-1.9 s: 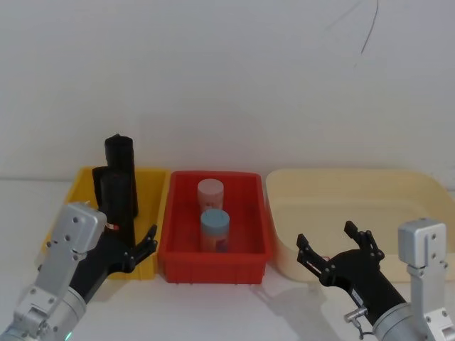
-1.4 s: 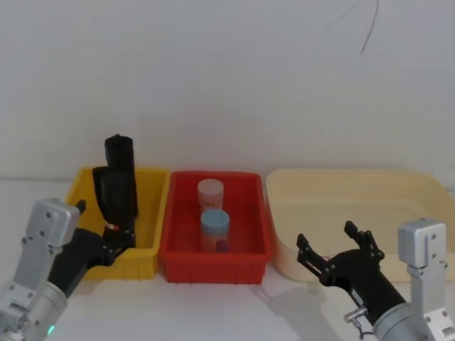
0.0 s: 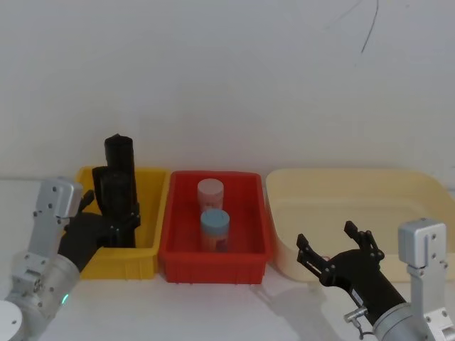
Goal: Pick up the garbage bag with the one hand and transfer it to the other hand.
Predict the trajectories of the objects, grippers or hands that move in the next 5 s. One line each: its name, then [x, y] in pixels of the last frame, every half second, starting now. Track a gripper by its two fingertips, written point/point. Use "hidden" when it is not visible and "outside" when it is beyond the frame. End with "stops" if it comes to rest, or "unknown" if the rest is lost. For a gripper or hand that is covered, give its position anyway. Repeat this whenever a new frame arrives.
black garbage bag roll: [117, 212] [117, 212] [121, 201] [129, 186] [154, 156] [198, 160] [231, 180] [243, 194] [247, 198] stops
robot's left gripper: [93, 192]/[137, 205] [106, 183]/[141, 194] [113, 180]/[136, 187] [119, 157]/[142, 164] [147, 125]/[170, 136] [193, 127]/[215, 142] [233, 156]/[253, 173] [240, 165]/[260, 183] [242, 168]/[261, 186] stops
robot's right gripper: [299, 239]/[345, 226] [299, 239]/[345, 226] [299, 239]/[345, 226] [299, 239]/[345, 226] [299, 239]/[345, 226] [299, 239]/[345, 226] [299, 239]/[345, 226] [299, 239]/[345, 226] [290, 243]/[335, 225] [260, 249]/[301, 225] [236, 247]/[275, 220]

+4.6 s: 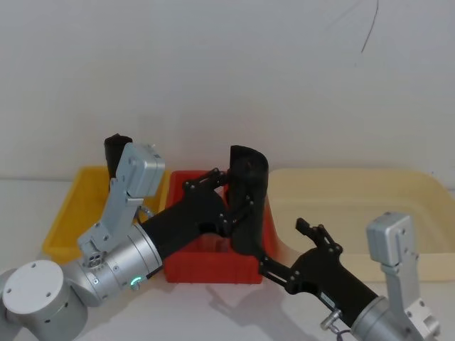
black garbage bag roll: [248, 200] [248, 200] [245, 201] [241, 204] [243, 201] [245, 198] [245, 196] [247, 195] [254, 193] [291, 177] [335, 168]
robot's left gripper: [242, 169]/[262, 186] [242, 169]/[262, 186] [243, 169]/[262, 186] [242, 169]/[262, 186] [242, 169]/[262, 186] [242, 169]/[262, 186] [243, 169]/[262, 186] [242, 168]/[263, 188] [234, 162]/[270, 195] stops
robot's right gripper: [255, 249]/[296, 224] [232, 247]/[271, 219] [216, 249]/[255, 222] [197, 257]/[237, 229] [208, 234]/[247, 211] [215, 218]/[250, 198] [216, 211]/[235, 199] [217, 209]/[235, 197] [222, 207]/[239, 195] [259, 190]/[277, 180] [320, 170]/[339, 162]

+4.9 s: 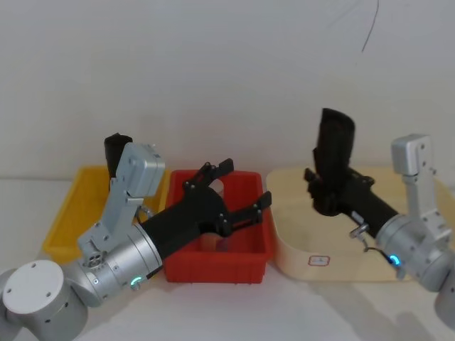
black garbage bag roll: [333, 162] [344, 194] [353, 219] stops
robot's left gripper: [234, 162]/[270, 195] [232, 162]/[268, 195] [191, 153]/[230, 183] [124, 151]/[167, 175] [76, 161]/[122, 181] [68, 170]/[112, 188] [66, 173]/[110, 191] stops
robot's right gripper: [308, 173]/[326, 165] [354, 162]/[388, 151] [346, 154]/[386, 137] [304, 158]/[340, 135] [245, 180]/[278, 152] [208, 205]/[240, 178] [189, 219]/[221, 194] [184, 220]/[216, 198] [190, 221]/[222, 199] [193, 225]/[224, 203] [196, 229]/[226, 207]

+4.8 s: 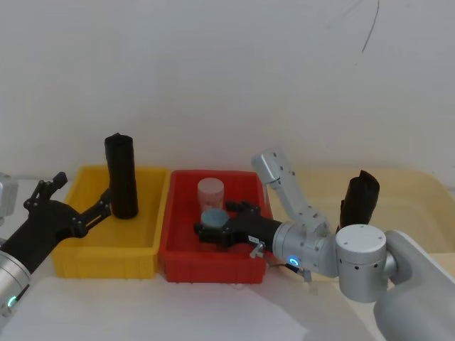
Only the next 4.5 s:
black garbage bag roll: [354, 216] [354, 216] [354, 216] [354, 216] [354, 216] [354, 216] [357, 216] [362, 219] [370, 224] [377, 229]
small jar with blue lid: [215, 232] [214, 232] [213, 232] [218, 219] [249, 188] [285, 187] [309, 199] [318, 207] [317, 213] [316, 217]
robot's right gripper: [195, 228]/[225, 206] [196, 231]/[226, 208] [199, 229]/[219, 214] [202, 215]/[223, 200] [238, 176]/[261, 162] [276, 180]/[300, 168] [302, 190]/[326, 180] [312, 201]/[336, 191] [312, 202]/[346, 188] [293, 183]/[330, 165]

